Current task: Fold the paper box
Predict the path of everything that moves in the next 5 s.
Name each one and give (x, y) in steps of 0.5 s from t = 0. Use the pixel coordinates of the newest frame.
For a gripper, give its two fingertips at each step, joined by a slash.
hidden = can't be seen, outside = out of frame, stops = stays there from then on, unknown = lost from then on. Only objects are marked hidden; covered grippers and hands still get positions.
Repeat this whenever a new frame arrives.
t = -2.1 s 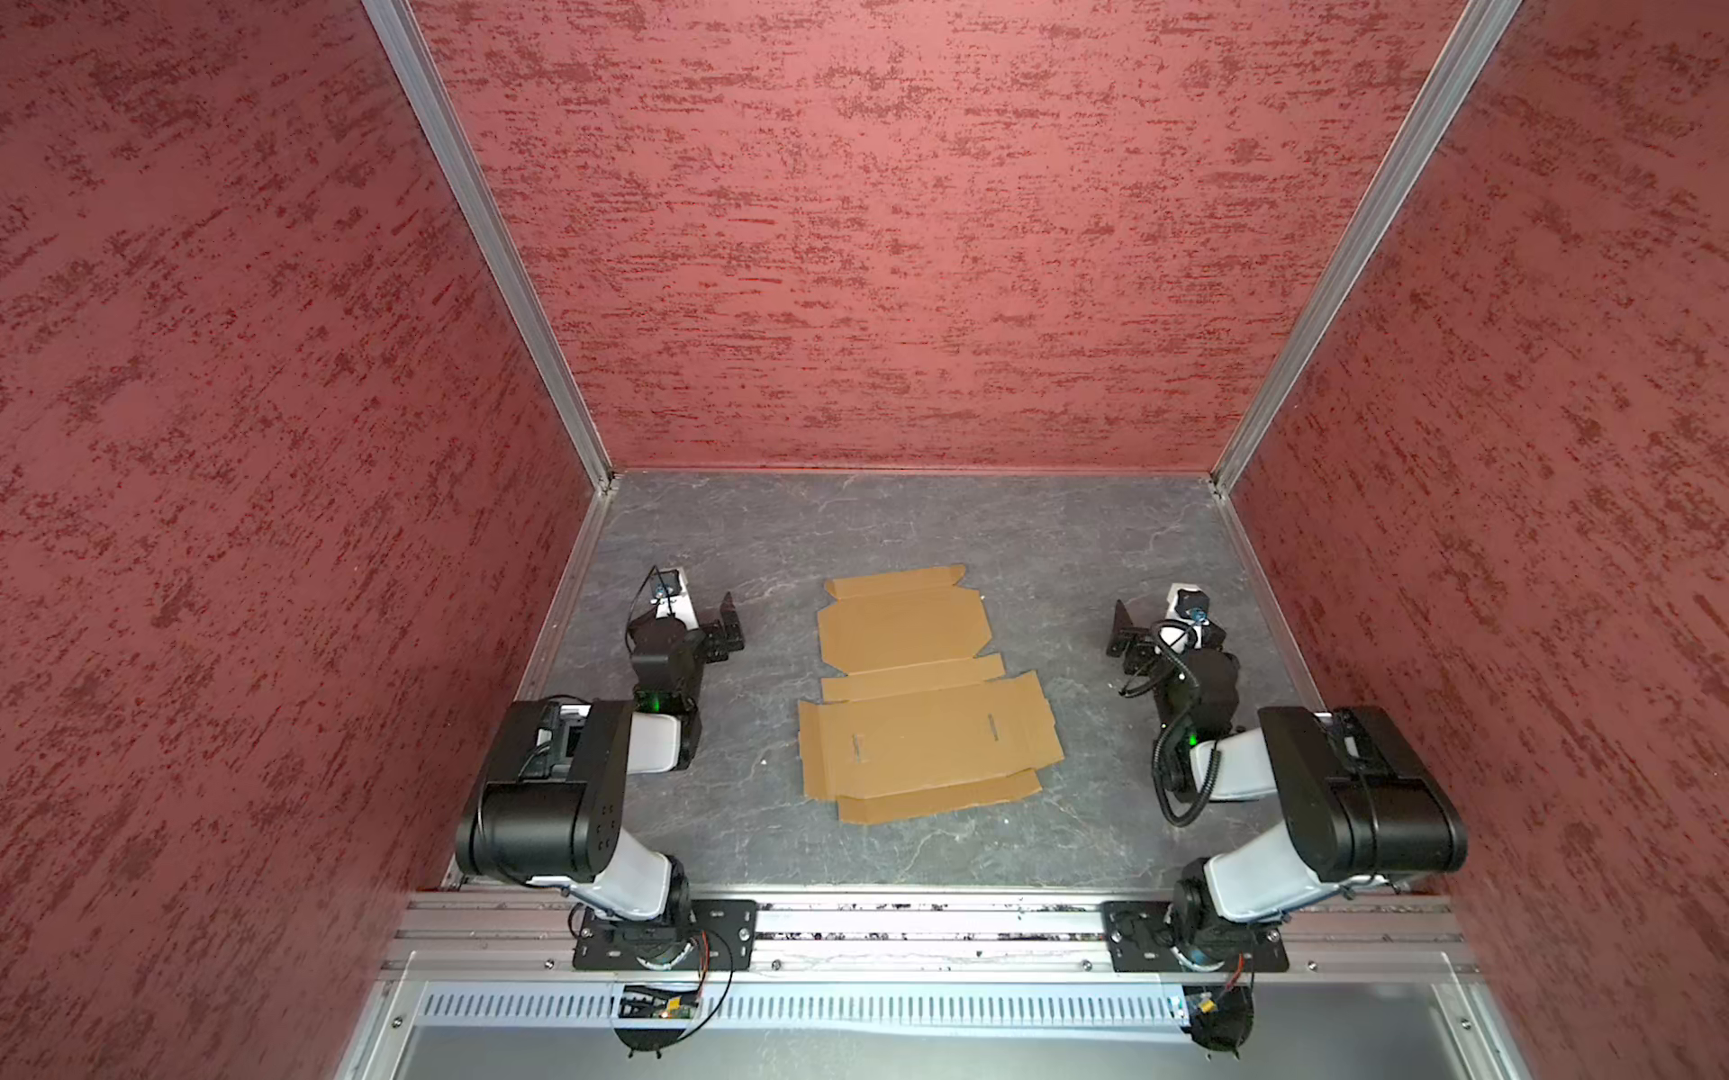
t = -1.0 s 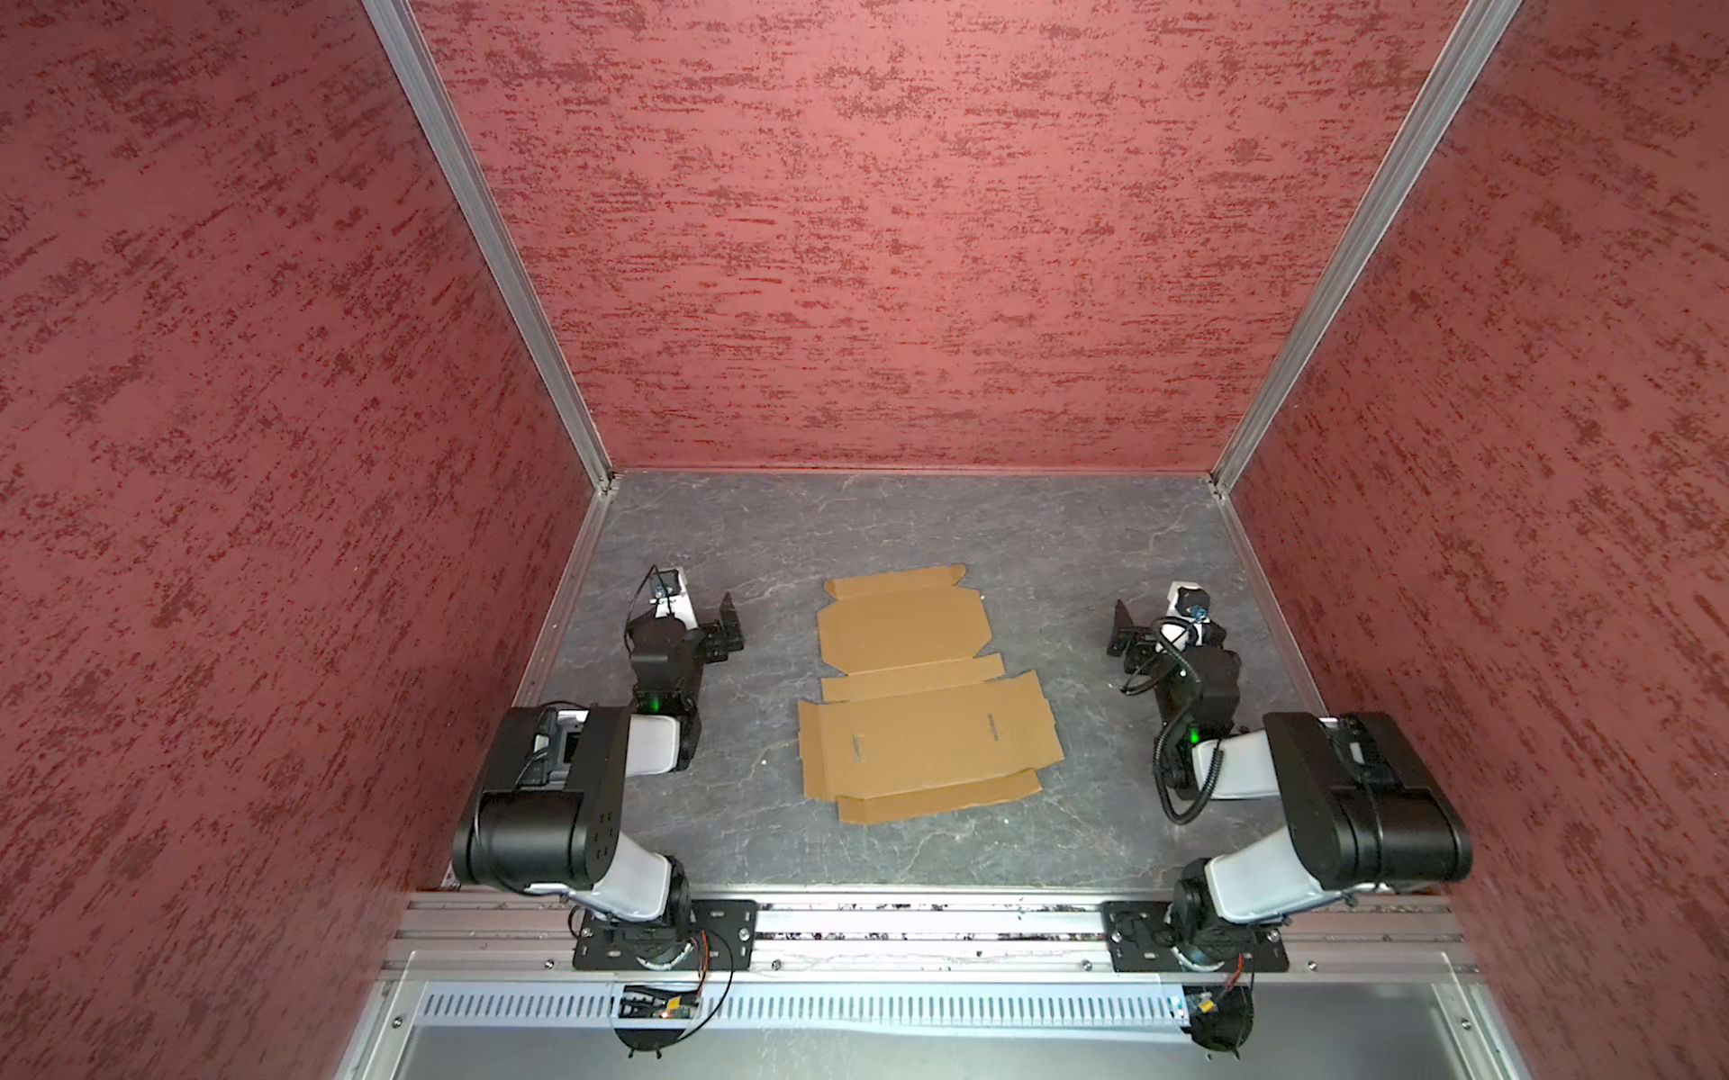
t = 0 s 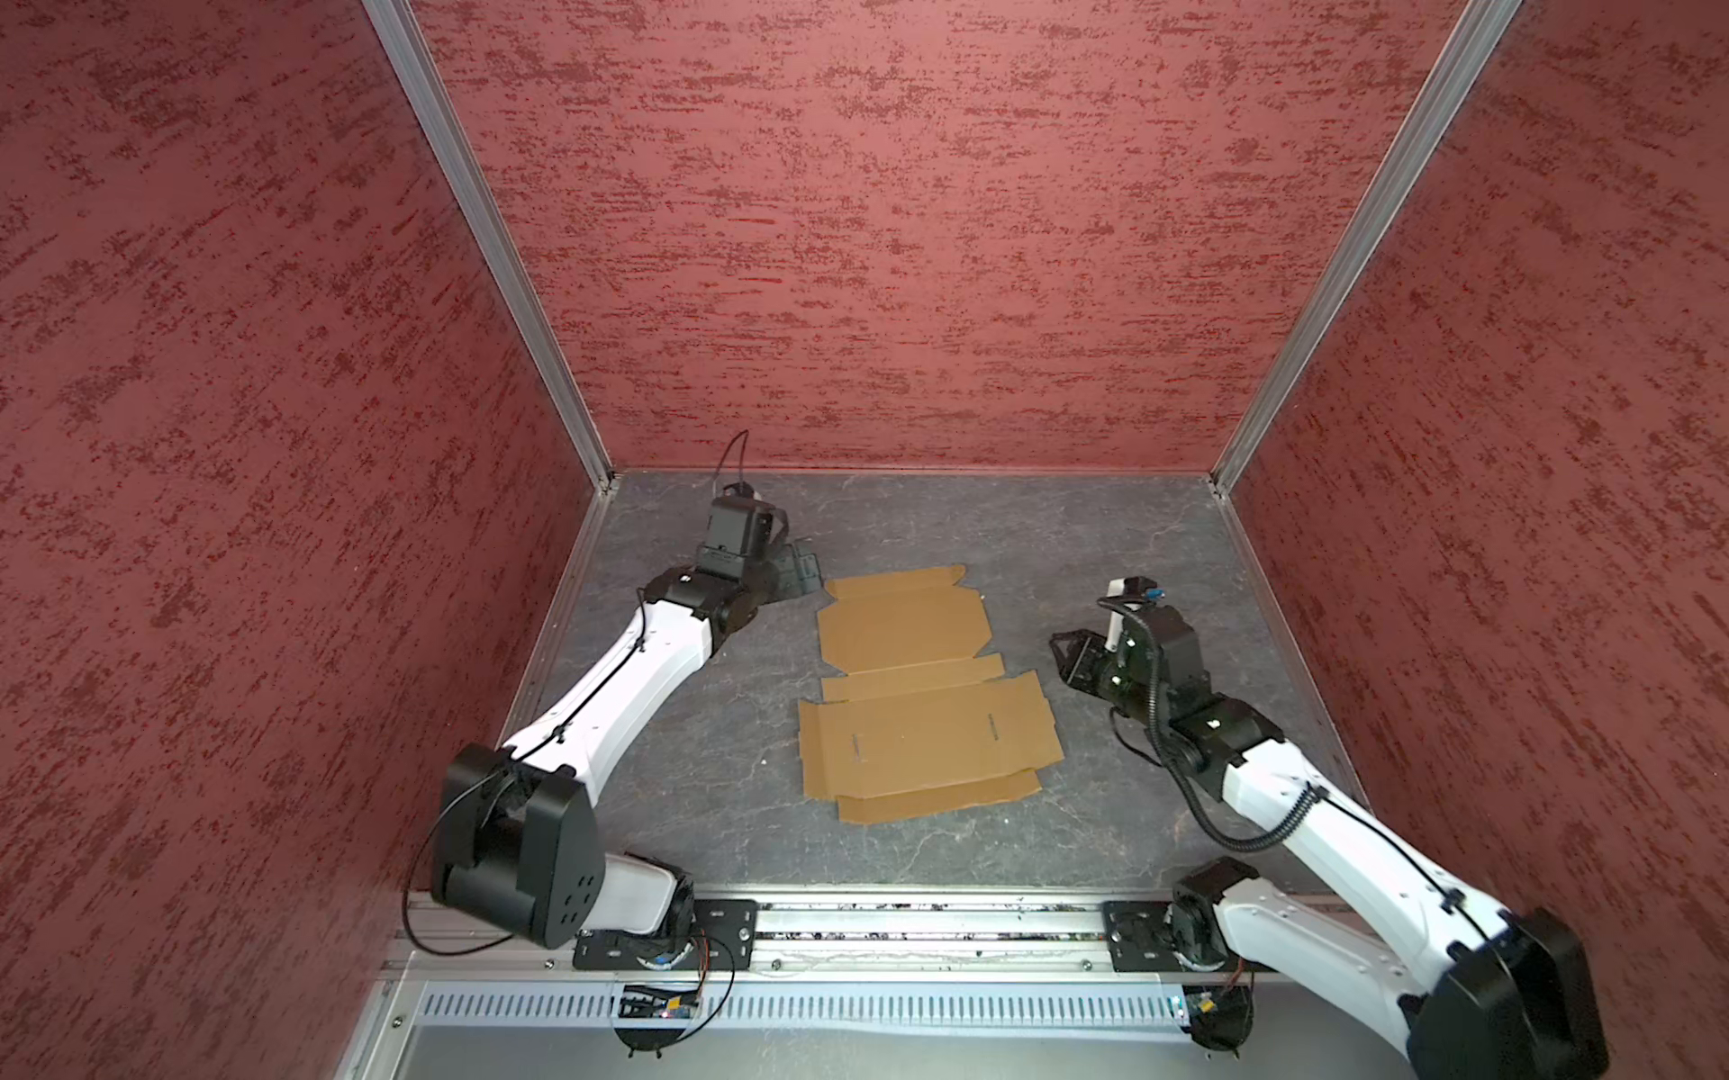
brown cardboard box blank: (921, 699) (921, 699) (921, 699) (921, 698) (917, 691) (916, 673) (914, 658) stops
robot's left gripper: (748, 573)/(812, 559) (858, 568)/(871, 568) (876, 598)/(878, 598) (852, 624)/(853, 624) (837, 635)/(837, 635) (828, 674)/(828, 673) (875, 698)/(876, 698) (803, 638)/(803, 638) (798, 654)/(798, 654) (814, 684)/(814, 684) (895, 724)/(896, 724)
robot's right gripper: (1051, 640)/(1067, 646) (977, 696)/(977, 696) (939, 734)/(939, 734) (937, 737)/(938, 737) (953, 715)/(953, 715) (958, 656)/(959, 656) (937, 605)/(937, 605) (984, 640)/(985, 640) (981, 677)/(981, 677) (978, 630)/(978, 630) (952, 587)/(952, 587)

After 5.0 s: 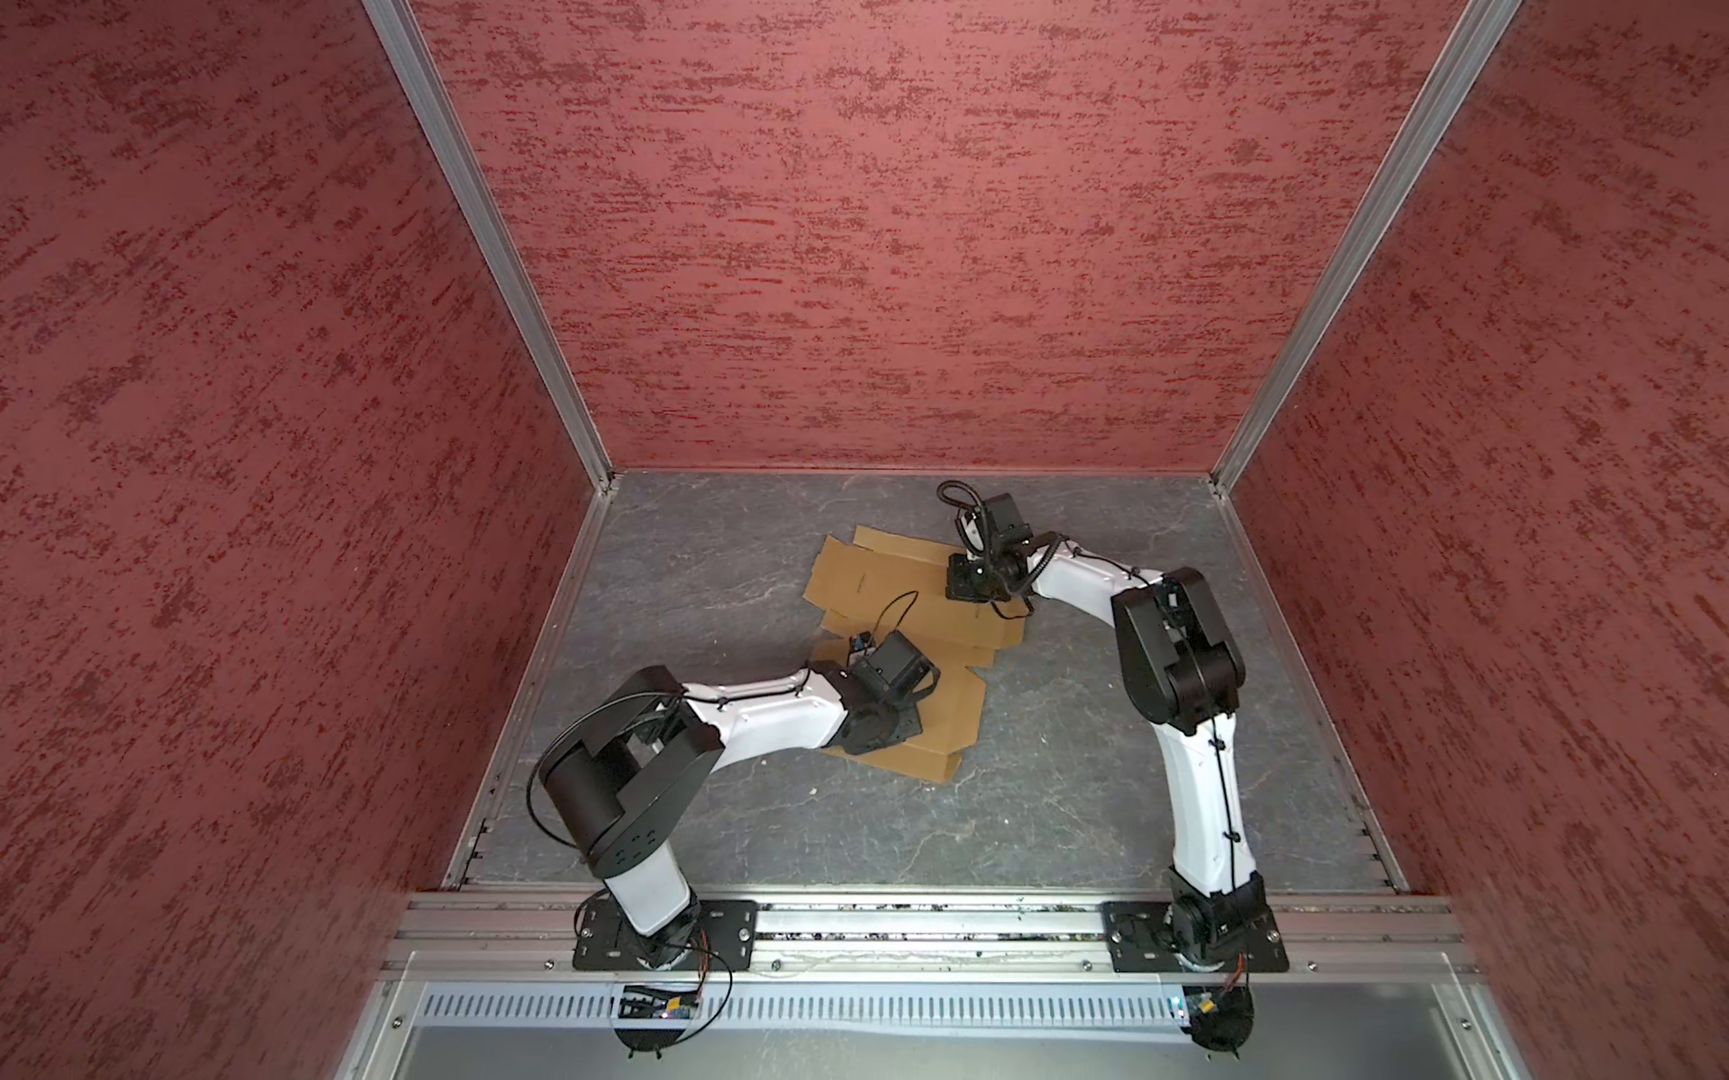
robot's left gripper: (895, 724)/(896, 724) (855, 672)/(856, 672) (852, 697)/(852, 697) (880, 716)/(880, 716) (823, 659)/(874, 639) (765, 616)/(824, 585) (726, 647)/(781, 614) (750, 634)/(788, 611) (770, 603)/(796, 588) (775, 602)/(787, 596) (779, 603)/(780, 602)
robot's right gripper: (952, 587)/(952, 587) (972, 612)/(973, 612) (942, 685)/(943, 685) (942, 660)/(942, 660) (941, 639)/(973, 641) (966, 586)/(1019, 588) (938, 614)/(974, 615) (922, 625)/(941, 626) (923, 632)/(938, 633) (922, 637)/(936, 638) (905, 615)/(934, 621)

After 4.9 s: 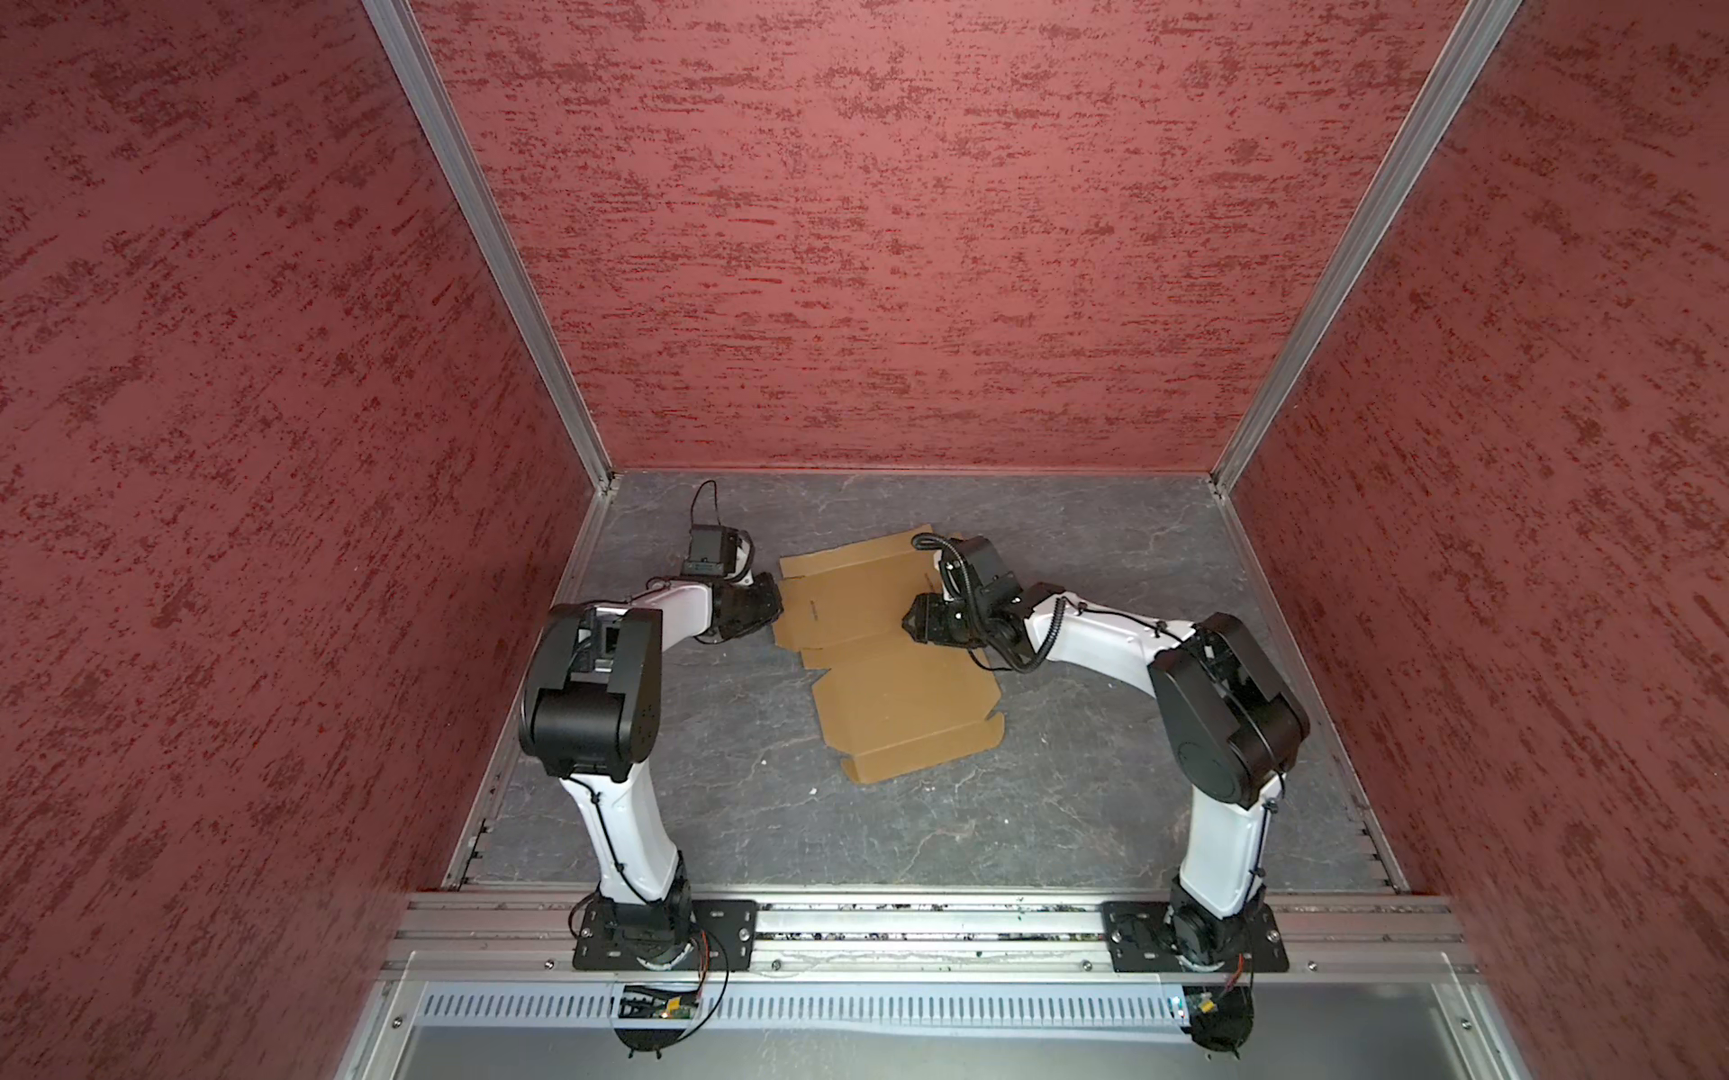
brown cardboard box blank: (891, 651) (889, 656) (899, 661) (894, 650) (896, 645) (907, 643) (917, 646) (921, 646) (922, 637) stops
robot's left gripper: (777, 608)/(782, 606) (782, 600)/(783, 600) (786, 621)/(786, 620) (789, 626)/(789, 626) (794, 619)/(795, 619) (807, 621)/(808, 621) (815, 622)/(815, 622) (822, 619)/(822, 619) stops
robot's right gripper: (907, 620)/(936, 625) (898, 597)/(927, 606) (891, 552)/(915, 580) (887, 503)/(903, 543) (884, 518)/(902, 557) (893, 513)/(911, 552) (896, 490)/(912, 528) (896, 502)/(911, 536) (900, 506)/(911, 532) (902, 517)/(907, 532) (900, 520)/(902, 527)

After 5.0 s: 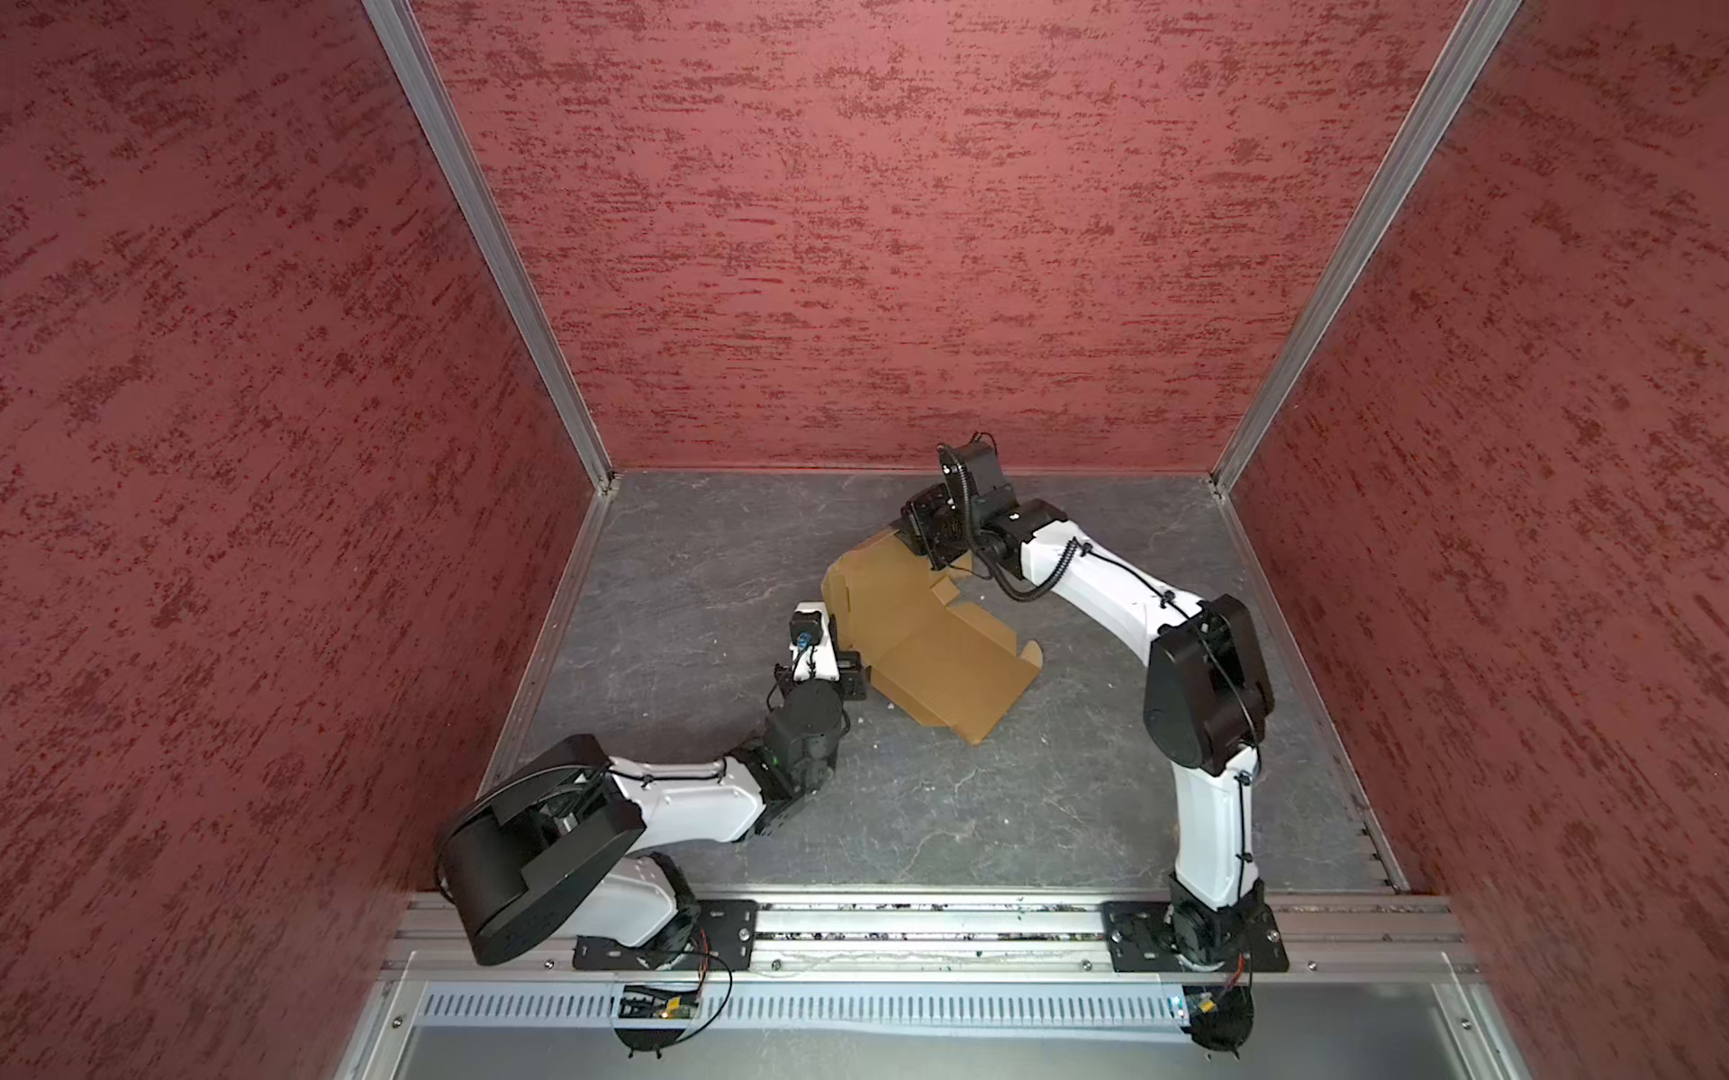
robot's left gripper: (831, 618)/(832, 618) (832, 623)/(838, 623) (787, 639)/(817, 636) (766, 658)/(808, 655) (772, 674)/(818, 670) (779, 668)/(831, 664) (794, 657)/(847, 655) (792, 626)/(846, 619) (823, 623)/(867, 624) (830, 644)/(875, 651) (837, 640)/(878, 647)
robot's right gripper: (900, 520)/(902, 526) (900, 523)/(901, 526) (904, 537)/(904, 538) (898, 536)/(899, 537) (899, 546)/(899, 547) (894, 558)/(894, 559) stops

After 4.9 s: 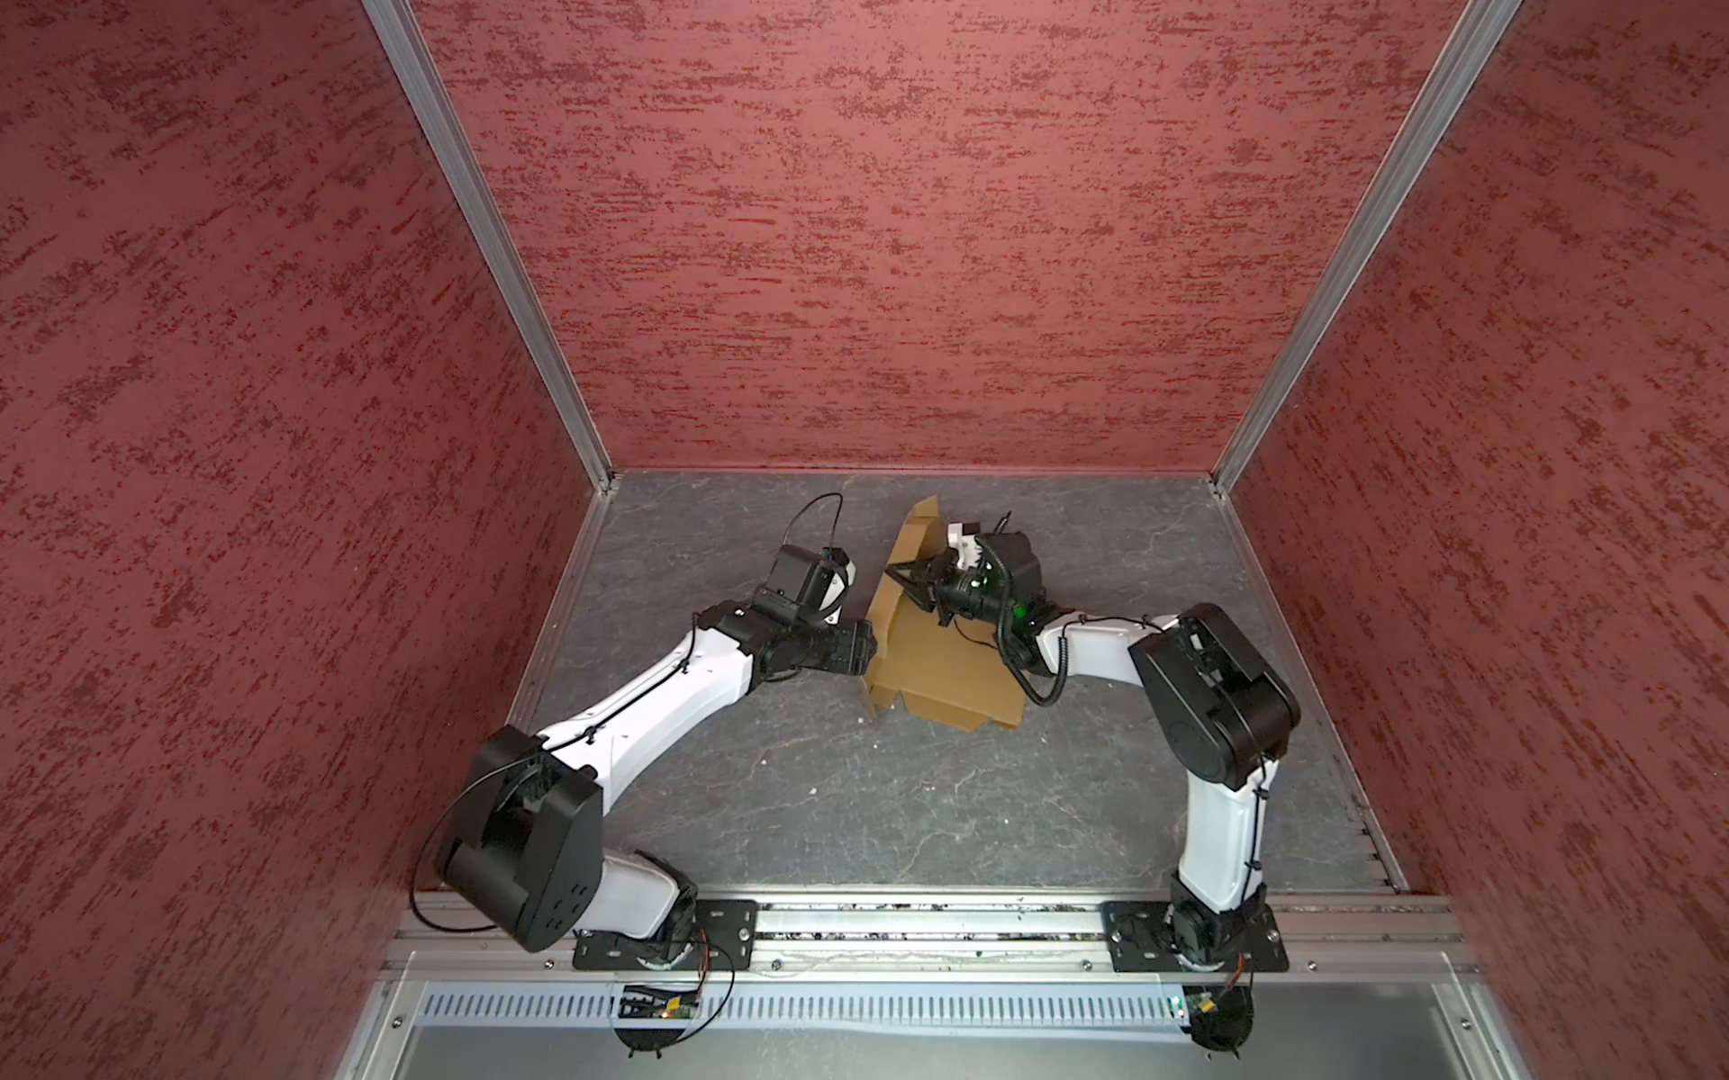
robot's left gripper: (834, 641)/(875, 648) (834, 637)/(875, 644) (808, 627)/(853, 632) (808, 702)/(853, 713) (836, 691)/(881, 704) (858, 676)/(895, 686) (864, 676)/(902, 687) (829, 687)/(878, 702) (822, 699)/(864, 714) (842, 687)/(876, 700) (861, 680)/(891, 693)

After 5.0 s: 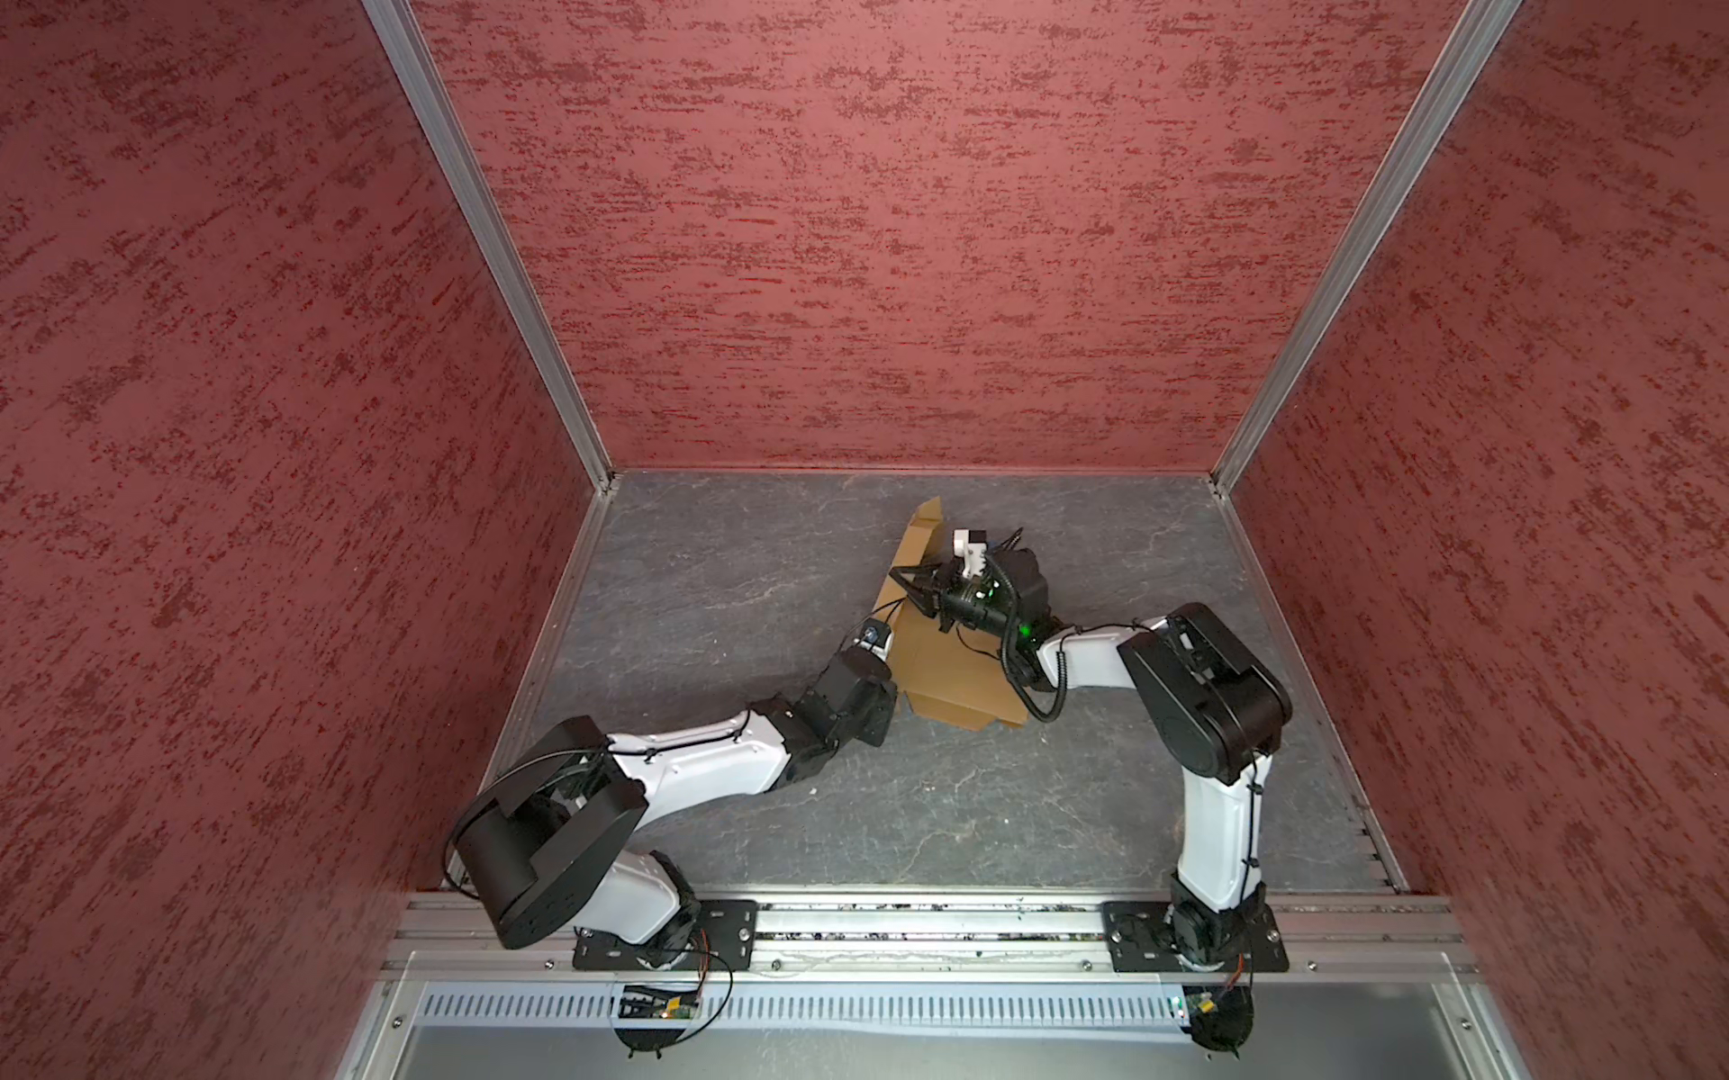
brown cardboard box blank: (946, 629) (948, 629) (967, 634) (973, 634) stops
robot's left gripper: (861, 680)/(891, 693) (874, 677)/(898, 687) (882, 663)/(912, 674) (886, 657)/(922, 670) (891, 651)/(930, 668) (894, 652)/(933, 670) (896, 658)/(934, 674) (895, 660)/(922, 669) (895, 651)/(915, 657) (897, 644)/(908, 647) (887, 639)/(892, 640)
robot's right gripper: (897, 568)/(898, 569) (900, 567)/(900, 568) (903, 574)/(903, 575) (907, 574)/(907, 575) (915, 572)/(915, 573) (923, 573)/(923, 574) (933, 580)/(933, 581) stops

